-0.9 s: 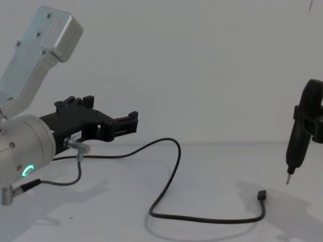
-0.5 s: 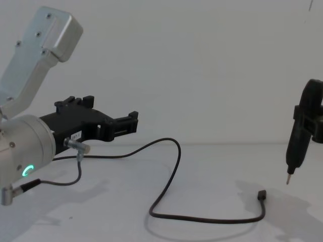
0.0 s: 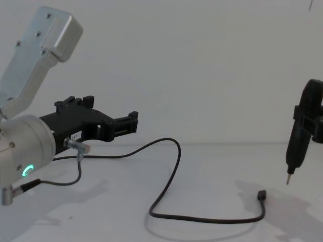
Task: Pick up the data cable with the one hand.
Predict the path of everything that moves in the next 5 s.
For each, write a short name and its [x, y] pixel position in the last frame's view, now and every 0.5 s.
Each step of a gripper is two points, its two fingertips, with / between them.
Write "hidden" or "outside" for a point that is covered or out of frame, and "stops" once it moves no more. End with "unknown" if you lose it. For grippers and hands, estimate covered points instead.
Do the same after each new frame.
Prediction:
black voltage tester pen: [304, 126] [304, 126] [304, 126] [304, 126] [304, 126] [304, 126] [304, 126] [304, 126] [304, 126] [305, 120] [310, 104]
left gripper: [90, 101]/[134, 117] [90, 101]/[134, 117] [106, 113]/[148, 135] [122, 125]/[162, 153] [152, 144]/[193, 181] [186, 168]/[229, 211] [201, 182]/[247, 224] [210, 193]/[256, 231] [218, 203]/[256, 235] [221, 209]/[246, 231] [217, 207]/[234, 223]
right gripper: [297, 113]/[307, 110] [297, 113]/[307, 110] [297, 113]/[307, 110] [297, 113]/[307, 110] [297, 113]/[307, 110] [297, 113]/[307, 110] [297, 113]/[307, 110] [297, 113]/[307, 110] [297, 113]/[307, 110] [299, 107]/[309, 104] [305, 90]/[314, 87]

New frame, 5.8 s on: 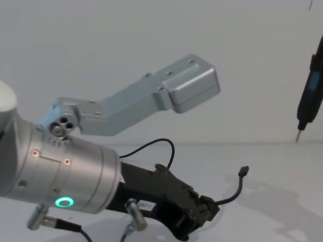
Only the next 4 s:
black data cable: [164, 177] [161, 175] [159, 173] stops
black voltage tester pen: [316, 79] [303, 59] [280, 61] [263, 71] [255, 83] [250, 95] [249, 103] [250, 105] [248, 105]
left gripper: [210, 203]/[215, 210] [204, 198]/[208, 205] [201, 195]/[205, 203] stops
right gripper: [313, 63]/[322, 61] [300, 43]/[309, 41] [276, 47]/[285, 44] [257, 59]/[266, 56] [247, 73]/[256, 70] [242, 86]/[252, 82] [241, 95]/[250, 90] [241, 98]/[251, 92] [240, 98]/[250, 93]

